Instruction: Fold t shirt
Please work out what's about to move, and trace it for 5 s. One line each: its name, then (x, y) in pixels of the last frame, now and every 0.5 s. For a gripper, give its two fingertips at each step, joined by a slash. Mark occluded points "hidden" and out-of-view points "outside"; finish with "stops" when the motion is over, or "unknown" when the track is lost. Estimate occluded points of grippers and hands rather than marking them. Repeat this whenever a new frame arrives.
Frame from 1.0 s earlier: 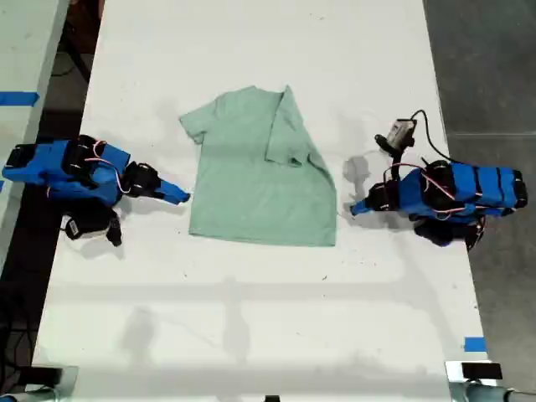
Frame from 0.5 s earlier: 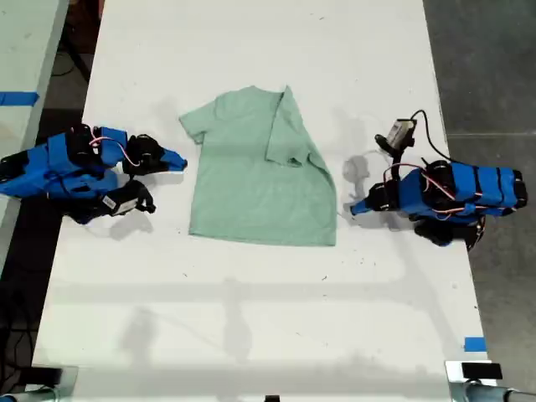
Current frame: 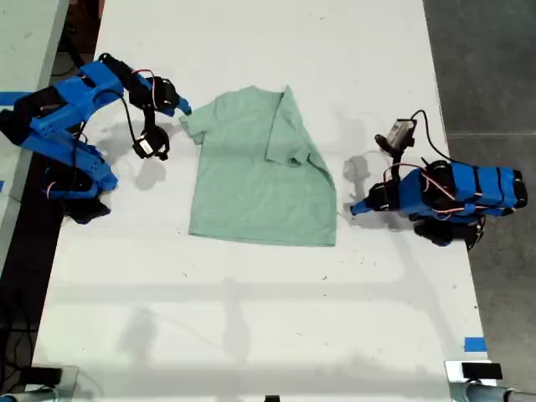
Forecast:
robot's left gripper: (181, 107)/(189, 106) (183, 114)/(194, 114) (185, 115)/(187, 115) (223, 108)/(223, 108) (259, 144)/(266, 145) (233, 77)/(234, 77) (174, 136)/(174, 136) (188, 173)/(188, 173) stops

